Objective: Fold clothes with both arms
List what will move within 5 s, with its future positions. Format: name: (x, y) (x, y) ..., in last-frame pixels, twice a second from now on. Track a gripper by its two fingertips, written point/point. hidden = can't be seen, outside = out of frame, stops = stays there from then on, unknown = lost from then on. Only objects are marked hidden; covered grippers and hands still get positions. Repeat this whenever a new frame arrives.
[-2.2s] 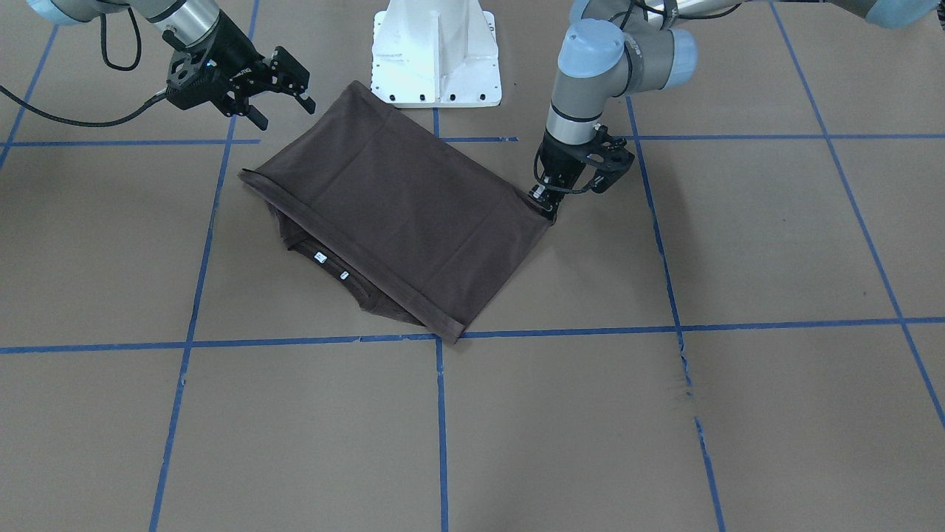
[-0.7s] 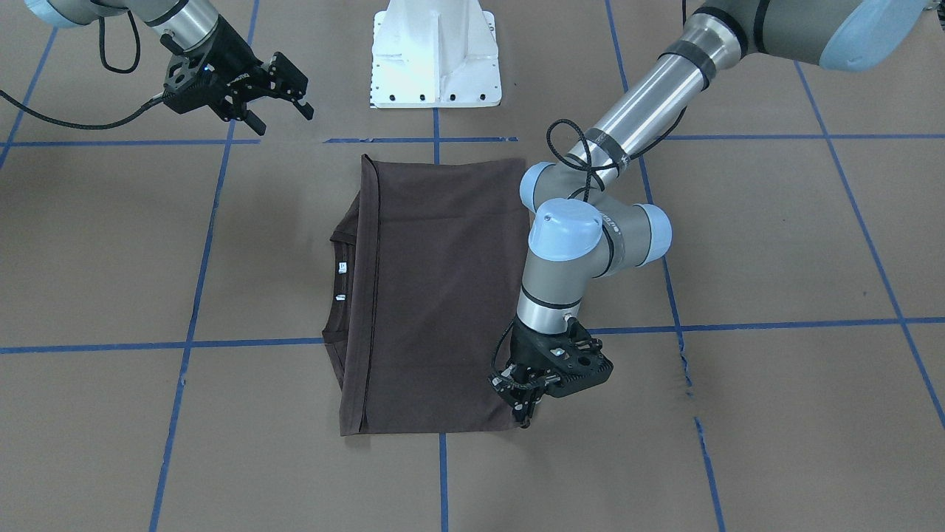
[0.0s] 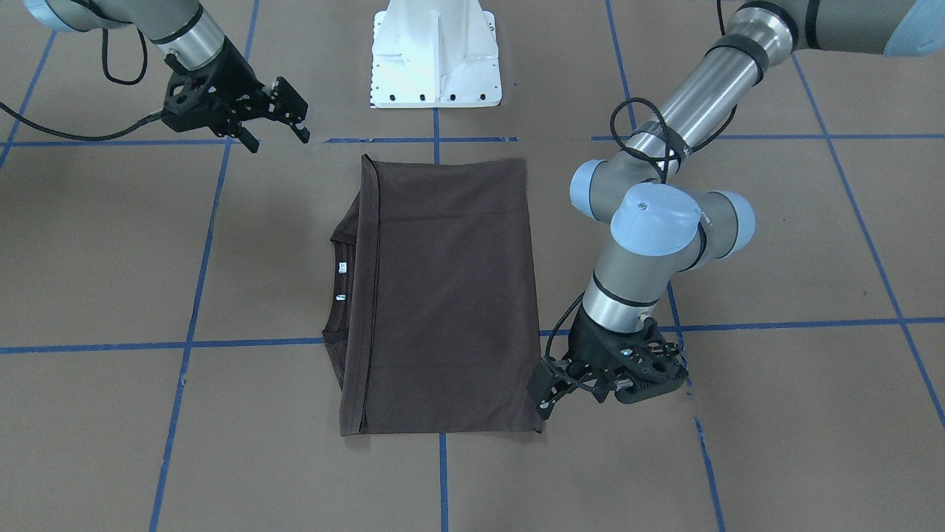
robot's left gripper: (594, 399)/(543, 413) (613, 319)/(560, 327) (609, 302)/(555, 308) stops
robot's right gripper: (308, 143)/(261, 152) (377, 187)/(325, 188) (390, 174)/(341, 173) (381, 173)/(333, 173) (381, 175)/(333, 176) (375, 178)/(328, 179) (366, 183)/(318, 183) (331, 178)/(282, 177) (350, 186)/(299, 187) (378, 205)/(328, 206) (378, 200)/(330, 200)

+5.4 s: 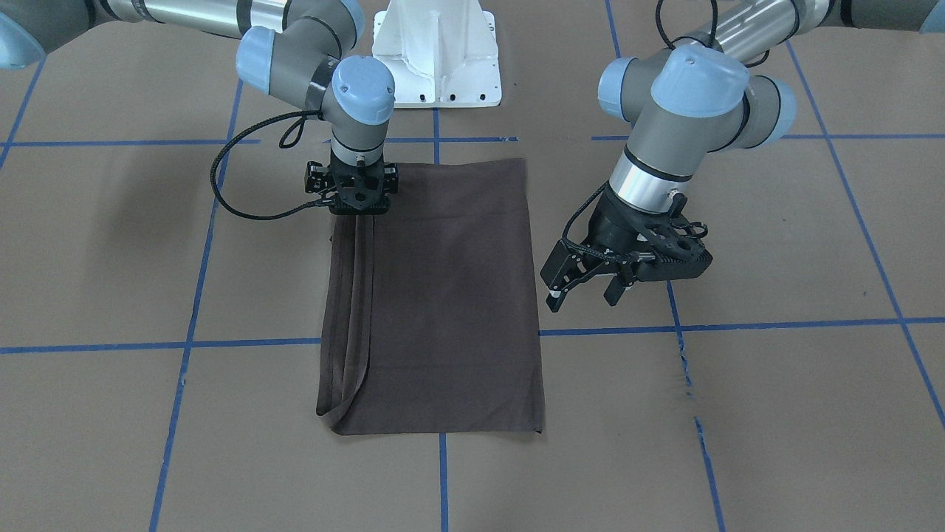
robot's left gripper: (606, 304)/(553, 309) (605, 303)/(551, 308) (604, 303)/(550, 307) (601, 300)/(548, 304) (572, 229)/(530, 238) (537, 164)/(503, 179) (524, 153)/(494, 169) (525, 164)/(499, 177) (523, 169)/(504, 179) (512, 170)/(511, 170) (509, 160)/(508, 161)
robot's right gripper: (374, 200)/(325, 200) (364, 203)/(315, 202) (336, 207)/(286, 206) (303, 212)/(248, 211) (326, 192)/(268, 194) (345, 175)/(289, 178) (352, 171)/(297, 175) (353, 171)/(299, 175) (353, 170)/(299, 174) (354, 170)/(299, 174) (367, 168)/(318, 161)

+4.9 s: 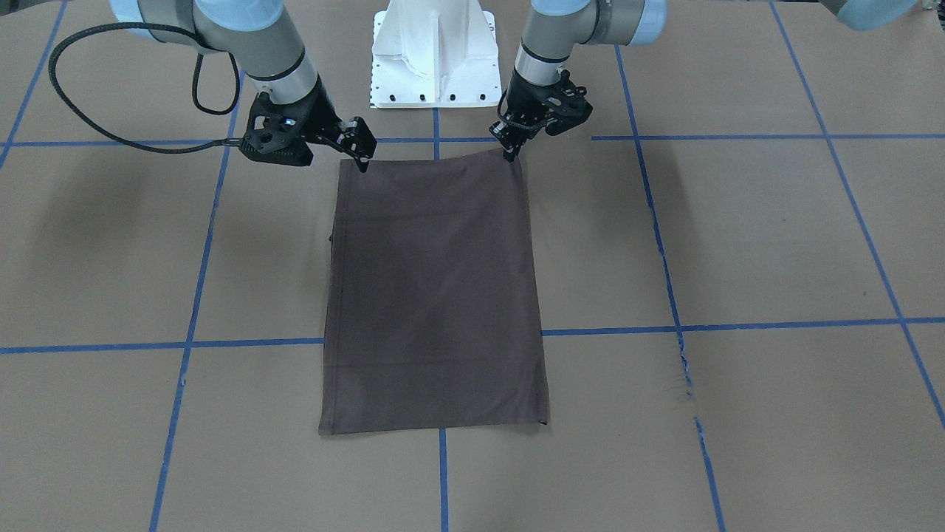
dark brown T-shirt: (434, 296) (434, 296) (434, 296) (434, 296) (434, 296) (434, 296) (434, 295) (433, 295) (433, 294) (434, 285) (436, 275)
robot's left gripper: (509, 160)/(508, 161) (509, 161)/(508, 161) (509, 161)/(508, 162) (508, 161)/(507, 161) (508, 161)/(507, 161) (508, 160)/(507, 161) (508, 160)/(507, 161) (509, 161)/(508, 161) (509, 161)/(508, 161) (509, 160)/(508, 161) (504, 136)/(503, 136)
robot's right gripper: (364, 168)/(313, 162) (386, 168)/(345, 153) (383, 183)/(343, 166) (379, 187)/(340, 170) (377, 185)/(338, 168) (377, 186)/(338, 169) (377, 186)/(339, 169) (375, 186)/(346, 173) (367, 185)/(359, 181) (370, 182)/(368, 181) (369, 160)/(367, 159)

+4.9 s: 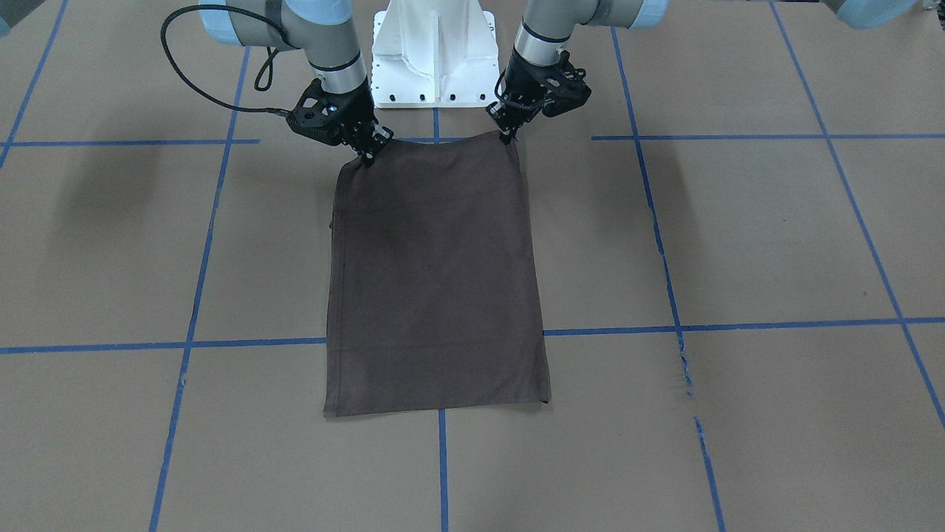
dark brown T-shirt: (436, 278) (443, 251) (449, 244) (455, 274) (456, 292) stops
robot's left gripper: (505, 143)/(504, 144) (498, 88)/(497, 88) (512, 111)/(511, 111) (537, 199)/(536, 200) (582, 319)/(569, 325) (644, 343)/(595, 361) (699, 326)/(644, 333) (920, 314)/(850, 307) outside outside outside
robot's right gripper: (369, 165)/(367, 164) (369, 132)/(366, 132) (373, 165)/(371, 164) (374, 248)/(372, 247) (385, 353)/(373, 348) (369, 392)/(319, 371) (283, 384)/(222, 371) outside outside outside outside

